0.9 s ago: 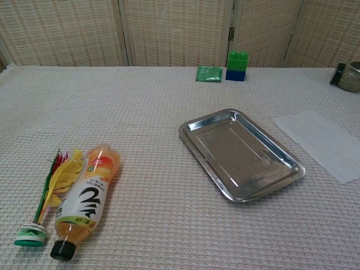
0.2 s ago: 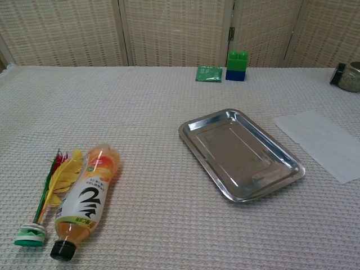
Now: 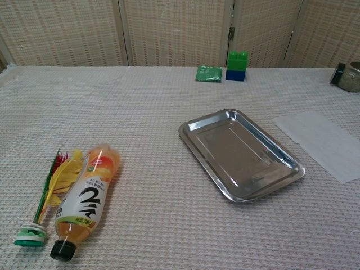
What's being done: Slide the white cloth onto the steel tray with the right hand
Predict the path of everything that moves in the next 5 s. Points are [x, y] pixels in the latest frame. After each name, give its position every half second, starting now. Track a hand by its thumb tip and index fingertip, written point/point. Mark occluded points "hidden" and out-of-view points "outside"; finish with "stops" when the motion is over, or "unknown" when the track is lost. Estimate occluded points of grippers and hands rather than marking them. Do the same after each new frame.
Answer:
white cloth: [327, 144] [327, 144] [327, 144] [327, 144] [325, 142] [322, 141] [319, 136] [315, 129] [305, 123] [284, 117] [250, 121]
right robot hand: outside outside [359, 181]/[359, 161] [359, 178]/[347, 161] [355, 176]/[342, 161] [353, 173]/[343, 160] [348, 166]/[340, 154] [340, 153]/[334, 145] [333, 140]/[333, 138] [312, 125]/[311, 123] [281, 126]/[279, 124]

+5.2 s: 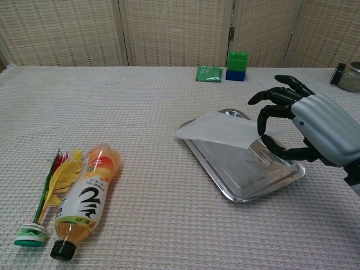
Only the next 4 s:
white cloth: [229, 129] [227, 140] [232, 145] [237, 147] [240, 148] [239, 147] [239, 148] [240, 150] [242, 150]
right robot hand: [263, 136]/[261, 134] [262, 158]/[259, 156] [267, 167]/[265, 166] [272, 171]/[270, 169] [270, 174]/[268, 172] [269, 173]/[259, 159] [267, 178]/[243, 141] [289, 168]/[267, 118] [353, 126]/[340, 59]

